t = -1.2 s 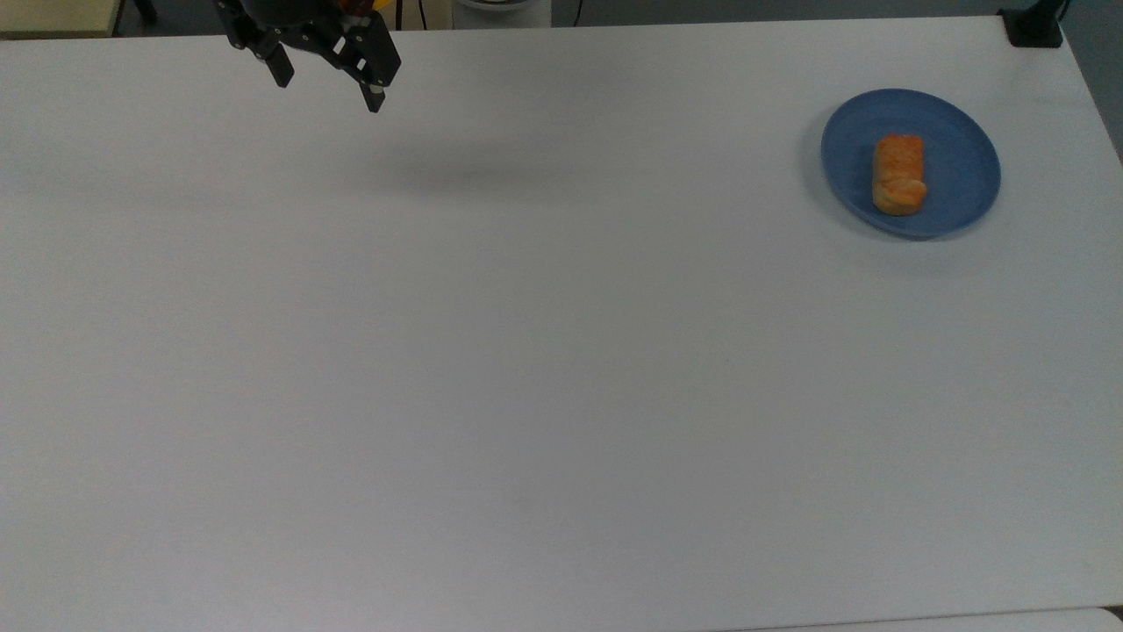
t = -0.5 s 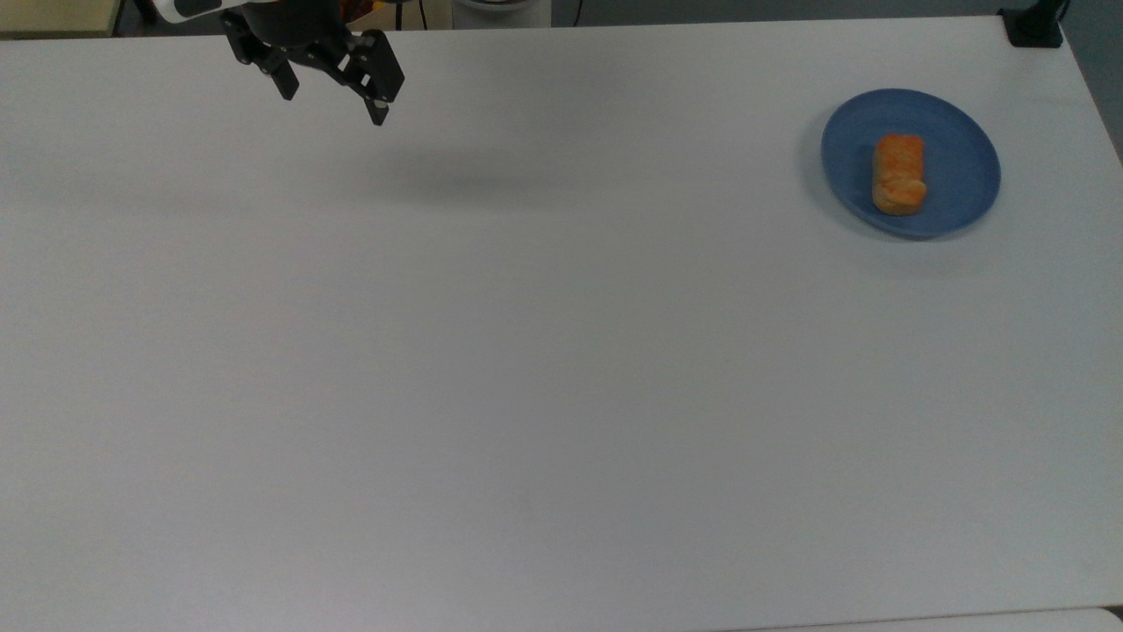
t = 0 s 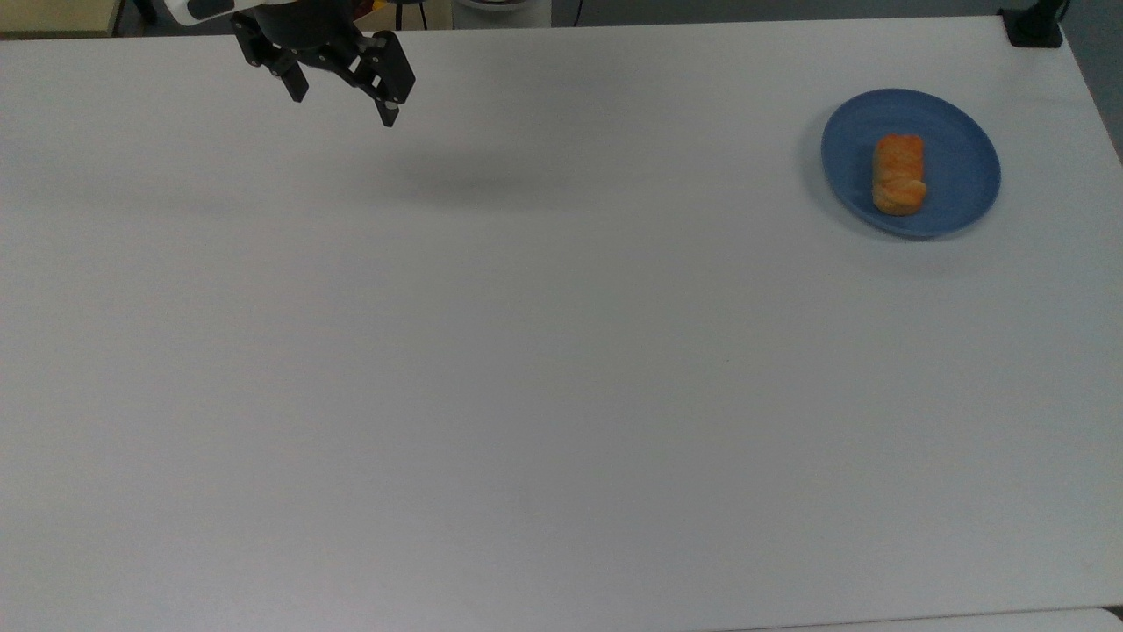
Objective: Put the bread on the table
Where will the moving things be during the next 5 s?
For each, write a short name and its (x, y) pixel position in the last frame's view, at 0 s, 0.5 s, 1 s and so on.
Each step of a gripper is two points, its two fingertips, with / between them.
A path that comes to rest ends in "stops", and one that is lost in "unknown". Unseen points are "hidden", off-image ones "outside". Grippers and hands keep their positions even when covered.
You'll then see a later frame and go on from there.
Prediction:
bread roll: (898, 174) (898, 174) (898, 174) (898, 174) (898, 174) (898, 174) (899, 174) (904, 176) (916, 177) (919, 182) (852, 225)
gripper: (311, 103)/(390, 123) (372, 112)/(457, 125) (562, 104)/(652, 101) (784, 115)/(870, 113) (852, 150)/(933, 150) (876, 157)/(953, 158) (872, 174)/(945, 177) (884, 184)/(925, 186) (899, 184)/(936, 186) (899, 187)/(940, 190) (835, 232)/(879, 236)

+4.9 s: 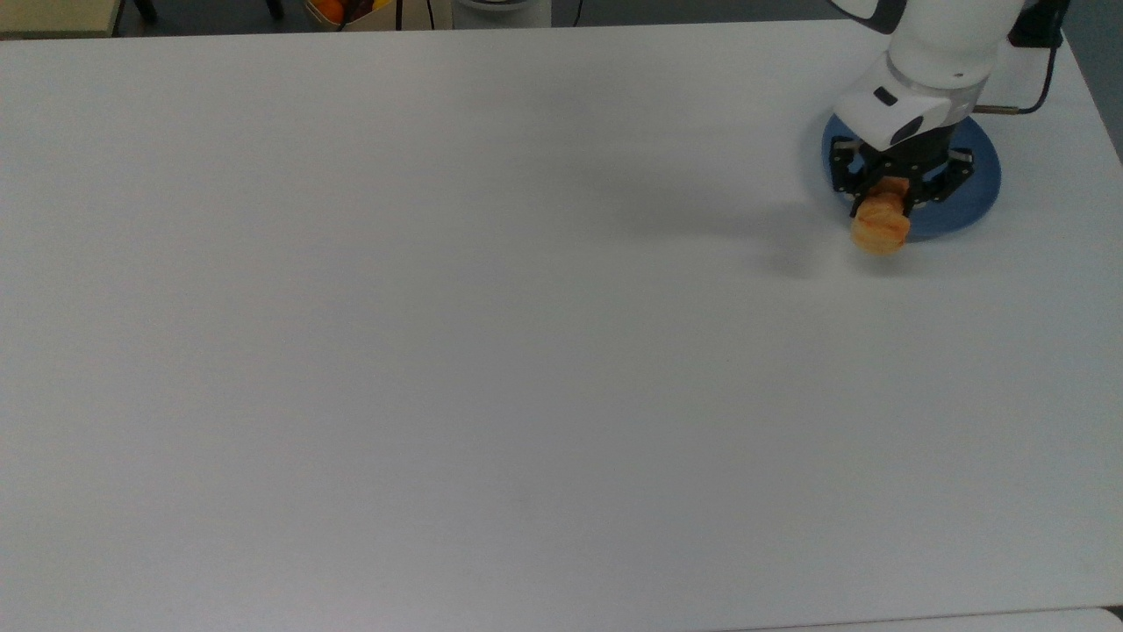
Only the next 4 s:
bread roll: (884, 209) (729, 286) (573, 321) (503, 334) (484, 335) stops
gripper: (858, 217)/(902, 220) (708, 291)/(755, 296) (557, 328)/(603, 333) (485, 342)/(529, 348) (458, 344)/(518, 352) (453, 343)/(525, 351) (381, 216)/(467, 228) (359, 90)/(443, 103) (328, 66)/(409, 82)

